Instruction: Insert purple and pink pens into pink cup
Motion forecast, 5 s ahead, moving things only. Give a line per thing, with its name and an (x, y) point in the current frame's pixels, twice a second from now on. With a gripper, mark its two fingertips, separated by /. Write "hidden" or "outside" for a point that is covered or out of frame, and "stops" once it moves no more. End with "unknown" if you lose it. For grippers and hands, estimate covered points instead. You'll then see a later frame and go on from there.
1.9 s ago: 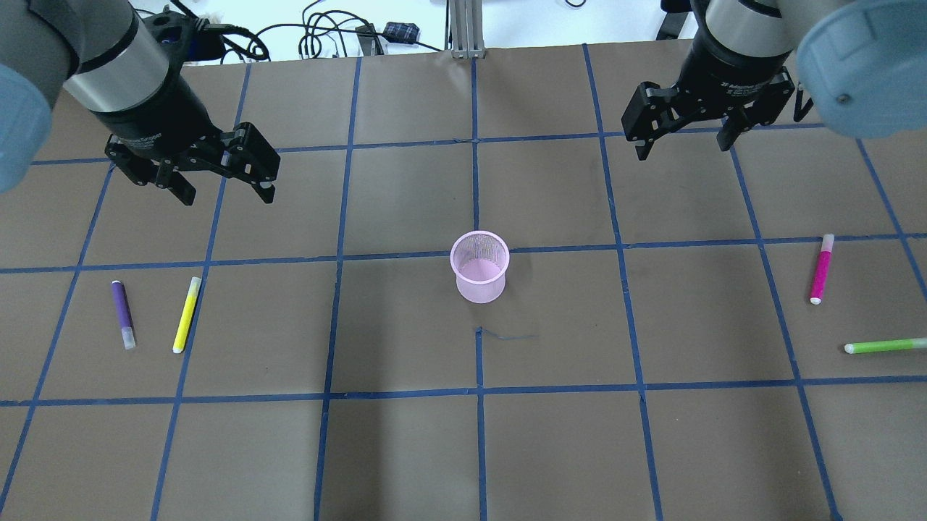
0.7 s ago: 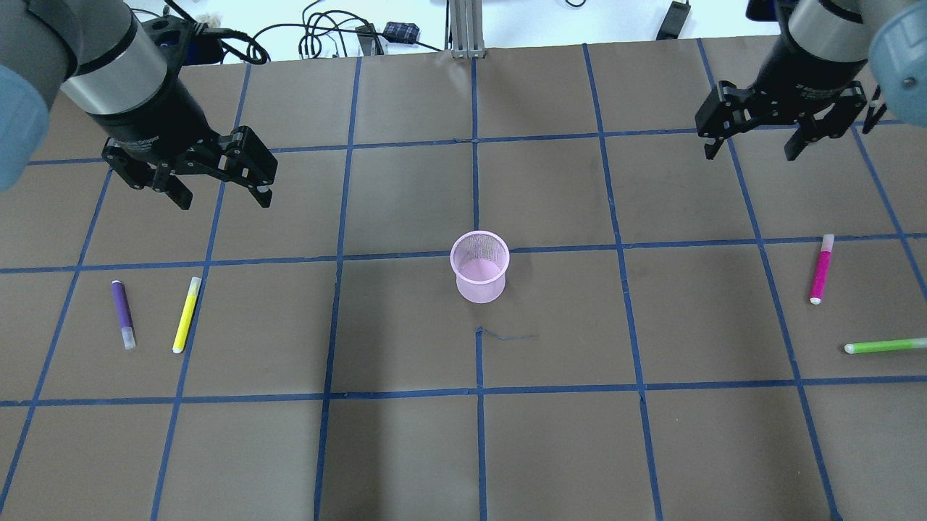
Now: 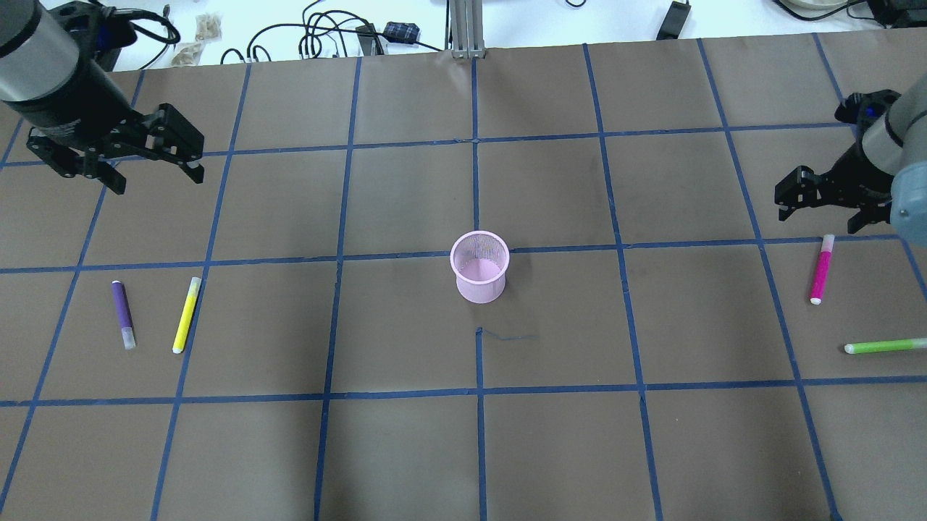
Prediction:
pink pen: (821, 269) (821, 269) (821, 269) (821, 269) (822, 269) (815, 262) (731, 244) (582, 229) (479, 239) (460, 241) (456, 243)
purple pen: (123, 314) (123, 314) (123, 314) (123, 314) (123, 314) (123, 314) (123, 314) (126, 310) (102, 289) (74, 248) (98, 218)
robot's left gripper: (128, 190)/(199, 179) (30, 220)/(97, 197) (22, 266)/(79, 237) (58, 279)/(108, 253) (81, 288)/(128, 262) (91, 293)/(134, 269) (105, 296)/(136, 279) (121, 296)/(129, 291) (90, 270)/(100, 265) (51, 220)/(63, 216) (84, 190)/(96, 186)
robot's right gripper: (782, 214)/(846, 226) (776, 258)/(831, 271) (791, 278)/(842, 291) (800, 288)/(838, 297) (810, 295)/(823, 298) (827, 293)/(839, 296) (724, 272)/(736, 276) (553, 239)/(563, 247) (461, 244)/(468, 254) (431, 246)/(436, 256) (432, 246)/(437, 257)

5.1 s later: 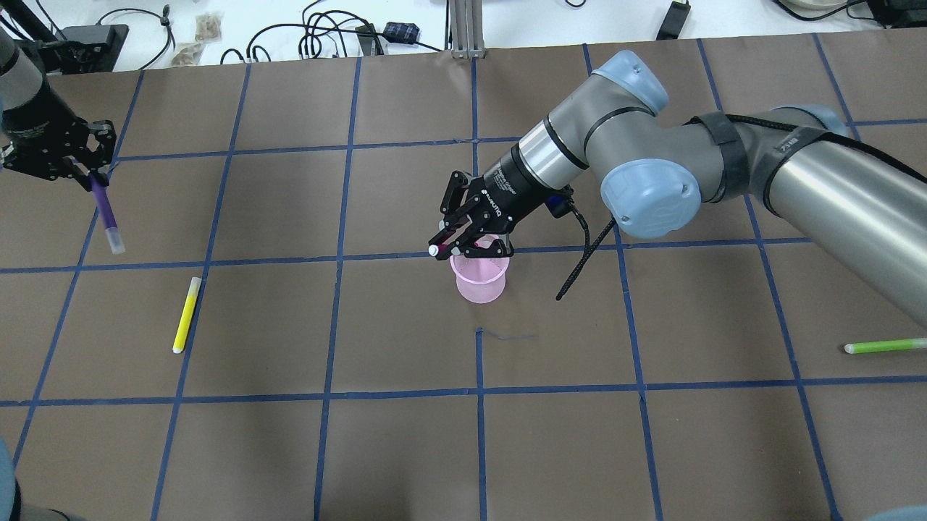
pink pen: (456, 243) (472, 262) (474, 263) (474, 263) (474, 263) (474, 263) (474, 263) hidden hidden hidden hidden
purple pen: (106, 214) (136, 204) (229, 197) (329, 191) (418, 189) (454, 212) hidden hidden hidden hidden hidden
robot's left gripper: (91, 187)/(103, 183) (122, 179)/(134, 175) (177, 152)/(189, 148) (302, 135)/(312, 130) (397, 162)/(406, 156) (431, 186)/(440, 180) (439, 194)/(448, 187) (449, 208)/(458, 202) (453, 222)/(462, 215) (444, 229)/(478, 205) (437, 214)/(488, 188)
robot's right gripper: (433, 246)/(439, 256) (442, 228)/(462, 265) (486, 185)/(525, 234) (598, 169)/(659, 198) (642, 122)/(716, 134) (637, 127)/(712, 131) stops

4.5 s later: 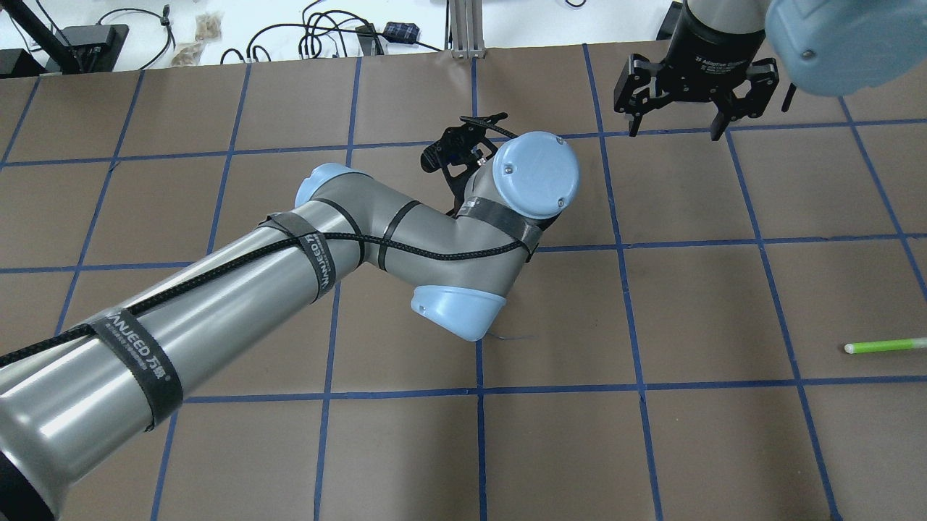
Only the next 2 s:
robot's left gripper: (444, 229)/(479, 204) (436, 212)/(487, 186) (378, 166)/(437, 153) (251, 162)/(316, 151) (206, 188)/(275, 186)

